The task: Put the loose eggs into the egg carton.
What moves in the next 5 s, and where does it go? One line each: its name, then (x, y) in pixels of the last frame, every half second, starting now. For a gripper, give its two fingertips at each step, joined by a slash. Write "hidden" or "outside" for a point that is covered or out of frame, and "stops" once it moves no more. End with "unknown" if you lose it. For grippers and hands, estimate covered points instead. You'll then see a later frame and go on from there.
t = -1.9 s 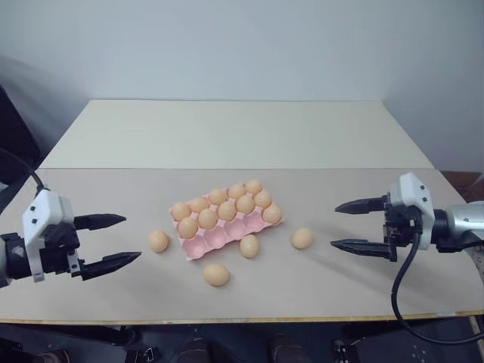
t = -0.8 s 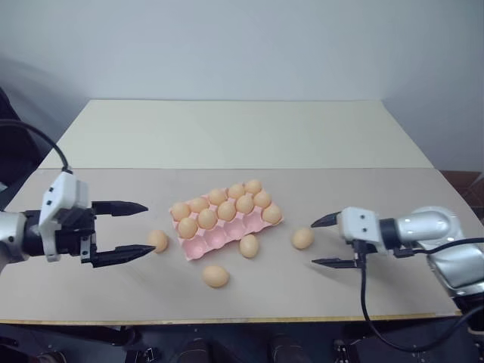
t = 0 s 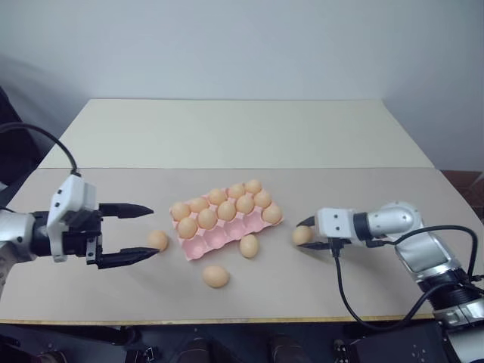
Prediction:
brown egg: (302, 236) (254, 211) (255, 217) stops
brown egg: (249, 246) (249, 246) (249, 246) (249, 246) (249, 246) (249, 246) (249, 246) (250, 244) (250, 244) (252, 244) (247, 224)
left gripper: (154, 211)/(160, 250) (138, 194)/(154, 228) (141, 194)/(155, 228) (137, 196)/(150, 232) (134, 197)/(147, 234) (144, 203)/(155, 240) (149, 203)/(159, 240) (149, 203)/(158, 241) (149, 204)/(158, 242) (148, 204)/(157, 242) (147, 197)/(157, 235)
right gripper: (296, 226)/(296, 245) (249, 200)/(248, 221) (284, 200)/(280, 232) (324, 202)/(320, 238) (336, 203)/(331, 240) (294, 222)/(299, 262) (247, 226)/(259, 259) (239, 234)/(247, 255) (242, 237)/(247, 254) (244, 241)/(248, 254) (239, 219)/(241, 234)

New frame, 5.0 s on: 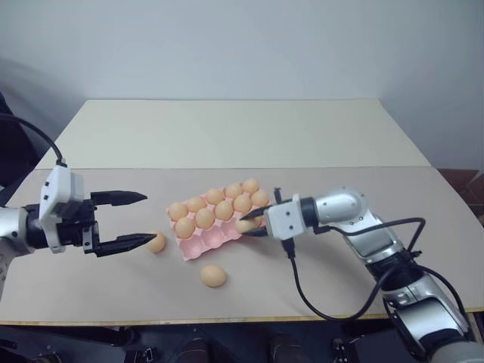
brown egg: (247, 224) (234, 228) stops
brown egg: (158, 240) (158, 240) (158, 240) (158, 240) (158, 240) (157, 236) (183, 222) (197, 224) (207, 231) (216, 237) (216, 237)
left gripper: (147, 197)/(157, 235) (147, 196)/(157, 233) (146, 199)/(156, 235) (146, 209)/(156, 244) (147, 220)/(157, 252) (165, 223)/(171, 244) (196, 213)/(198, 235) (184, 211)/(185, 239) (160, 213)/(161, 246) (135, 214)/(137, 253) (147, 220)/(144, 263)
right gripper: (239, 219)/(241, 234) (228, 208)/(233, 239) (293, 198)/(291, 235) (312, 198)/(308, 235) (331, 197)/(325, 234) (330, 193)/(323, 232) (326, 190)/(318, 228) (328, 193)/(319, 230) (331, 197)/(322, 233) (334, 200)/(325, 237) (330, 208)/(329, 248)

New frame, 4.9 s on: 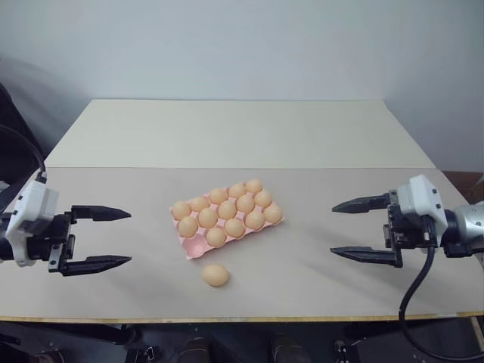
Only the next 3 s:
brown egg: (216, 275) (216, 275) (216, 275) (219, 269) (215, 262) (205, 254) (195, 246)
left gripper: (132, 216)/(132, 258) (206, 239)/(191, 283) (230, 259)/(212, 295) (230, 258)/(220, 284) (218, 243)/(214, 268) (199, 219)/(198, 250) (179, 195)/(181, 231)
right gripper: (331, 209)/(330, 250) (327, 203)/(324, 244) (329, 203)/(326, 244) (328, 199)/(324, 240) (328, 196)/(322, 236) (326, 193)/(319, 232) (325, 191)/(317, 228)

